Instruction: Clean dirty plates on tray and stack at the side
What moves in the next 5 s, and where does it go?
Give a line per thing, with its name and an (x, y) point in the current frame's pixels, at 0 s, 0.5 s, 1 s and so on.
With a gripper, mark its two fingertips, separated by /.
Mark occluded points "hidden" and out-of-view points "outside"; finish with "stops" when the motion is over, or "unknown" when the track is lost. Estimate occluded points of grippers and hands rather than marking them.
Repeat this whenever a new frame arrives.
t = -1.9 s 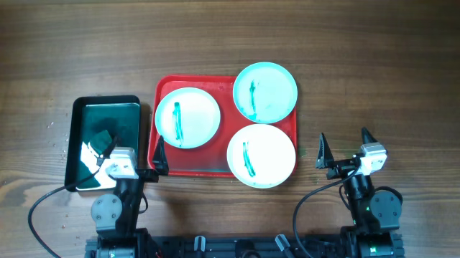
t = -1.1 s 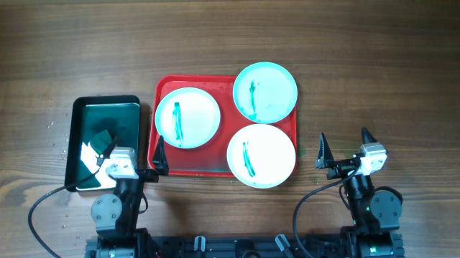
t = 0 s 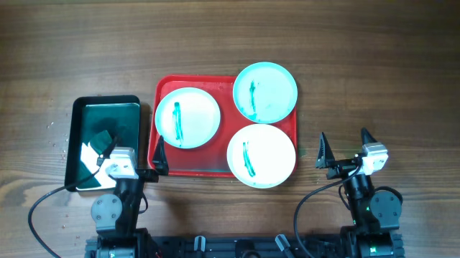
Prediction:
robot's left gripper: (121, 135)/(159, 137) (122, 132)/(160, 135) (119, 114)/(159, 119) (119, 93)/(157, 89) (110, 101)/(146, 87) (74, 129)/(100, 108) (73, 130)/(99, 110) (89, 144)/(108, 127) (106, 154)/(113, 147) (104, 151)/(111, 145) (110, 154)/(110, 154)
robot's right gripper: (322, 133)/(361, 128) (320, 134)/(357, 128) (318, 121)/(357, 109) (303, 87)/(337, 80) (241, 92)/(267, 87) (211, 100)/(227, 97) (215, 113)/(220, 112) stops

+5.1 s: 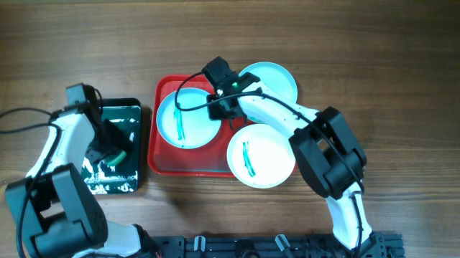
light blue plate: (189, 118) (194, 117) (195, 117) (195, 115) (197, 118) (195, 118) (195, 120) (196, 123) (196, 123) (194, 119) (195, 110)
green sponge: (111, 153) (156, 108) (178, 115) (198, 125) (187, 123) (191, 112) (193, 120) (187, 128) (175, 124) (179, 112) (137, 107)
robot's left gripper: (110, 148)/(110, 148) (154, 102)/(154, 102) (180, 109)/(180, 109) (200, 126)/(200, 126) (175, 109)/(175, 109) (198, 116)/(198, 116) (171, 119)/(171, 119) (199, 116)/(199, 116) (175, 126)/(175, 126) (186, 108)/(186, 108) (126, 100)/(126, 100)
robot's right gripper: (220, 112)/(220, 112) (224, 112)/(224, 112) (224, 110)/(225, 110) (225, 110)/(225, 110) (224, 110)/(224, 110) (224, 110)/(225, 110) (223, 110)/(223, 110) (223, 110)/(224, 110) (223, 110)/(224, 110) (224, 110)/(224, 110) (230, 109)/(230, 109)

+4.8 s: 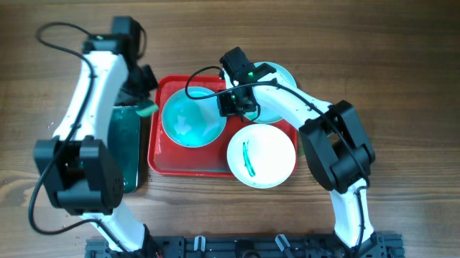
light blue plate: (194, 117) (197, 99) (197, 87) (195, 95) (197, 117) (194, 119) (189, 114) (190, 110) (190, 107) (188, 110) (197, 99)
green sponge: (146, 106) (124, 107) (108, 108) (108, 108) (110, 106) (116, 105) (129, 106) (153, 112) (176, 118) (137, 108) (119, 110)
robot's left gripper: (144, 99)/(144, 99) (108, 101)/(108, 101) (103, 101)/(103, 101) (104, 101)/(104, 101) (104, 100)/(104, 100) (116, 96)/(116, 96) (141, 95)/(141, 95) (176, 117)/(176, 117) (172, 112)/(172, 112) (127, 85)/(127, 84) (108, 105)/(108, 105)
robot's right gripper: (224, 111)/(225, 111) (220, 96)/(220, 96) (222, 81)/(223, 81) (226, 84)/(226, 84) (212, 106)/(229, 101) (212, 104)/(222, 96) (219, 104)/(219, 104) (220, 103)/(220, 103) (220, 103)/(220, 103) (218, 114)/(218, 114) (231, 89)/(232, 89)

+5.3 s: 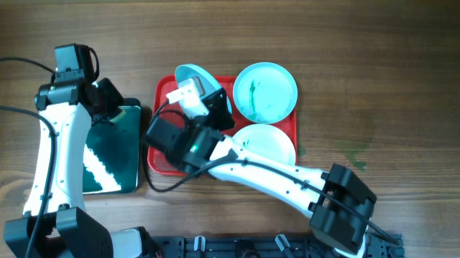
light blue plate: (203, 92) (213, 86) (254, 91) (327, 112) (337, 120) stops
white plate: (261, 156) (261, 156) (261, 156) (261, 156) (261, 156) (261, 156) (255, 156) (231, 150) (203, 136) (203, 131) (199, 139)
green sponge: (115, 113) (115, 113) (115, 113) (115, 113) (115, 113) (115, 113) (115, 113) (115, 113) (117, 113) (119, 113) (168, 122)
robot's left gripper: (108, 105)/(109, 105) (108, 105)/(109, 105) (109, 107)/(109, 107) (108, 107)/(109, 107) (108, 107)/(109, 107) (108, 107)/(109, 107) (108, 106)/(109, 106) (109, 107)/(109, 107) (110, 111)/(110, 111) (113, 107)/(113, 107) (168, 115)/(168, 115)
robot's right gripper: (223, 89)/(223, 89) (220, 92)/(221, 92) (319, 68)/(319, 68) (354, 128)/(354, 128) (356, 131)/(367, 140) (294, 140)/(306, 143) (291, 156)/(296, 156) (252, 134)/(252, 134) (234, 129)/(245, 130) (234, 133)/(234, 133) (230, 137)/(231, 137)

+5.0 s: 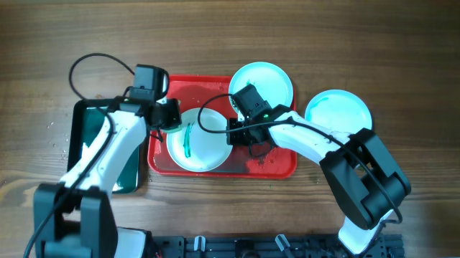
white plate: (199, 140) (198, 140) (198, 141) (198, 131) (194, 139) (195, 131) (193, 141) (193, 139) (202, 126) (207, 103) (203, 102)
green sponge: (172, 123) (180, 134) (188, 145) (190, 123) (188, 140) (185, 124) (177, 136) (139, 122) (111, 124) (105, 125) (105, 125)
robot's left gripper: (170, 116)/(170, 116) (188, 129)/(188, 129) (191, 148)/(191, 148) (194, 122)/(194, 122) (178, 142)/(178, 142) (197, 119)/(197, 119) (171, 135)/(171, 135) (145, 95)/(145, 95) (102, 118)/(102, 118) stops
robot's right gripper: (230, 137)/(231, 137) (230, 137)/(230, 137) (229, 138)/(229, 138) (229, 134)/(229, 134) (226, 137)/(226, 137) (227, 135)/(227, 135) (225, 137)/(226, 137) (222, 137)/(226, 137) (238, 113)/(238, 112) (227, 94)/(227, 94) (216, 94)/(217, 94)

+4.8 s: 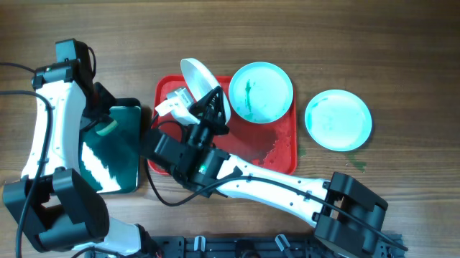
white plate: (206, 91) (199, 118) (197, 135) (194, 130) (192, 124) (189, 120) (188, 119) (187, 119) (188, 122) (215, 93) (221, 89)
green sponge: (105, 125) (106, 125) (106, 125) (132, 124) (158, 122) (174, 119) (148, 109) (123, 99) (117, 103) stops
robot's left gripper: (100, 118)/(100, 118) (101, 117)/(101, 117) (101, 117)/(101, 117) (103, 117)/(103, 117) (124, 110)/(124, 110) (170, 119)/(170, 119) (185, 117)/(185, 117) (119, 92)/(119, 92) (113, 95)/(113, 95) stops
robot's right gripper: (219, 88)/(219, 87) (227, 104)/(227, 104) (214, 113)/(226, 106) (218, 111)/(219, 111) (221, 119)/(221, 119) (221, 119)/(221, 119) (220, 119)/(221, 119) (218, 124)/(224, 125) (220, 129)/(220, 129) (243, 85)/(243, 85) (232, 94)/(232, 94)

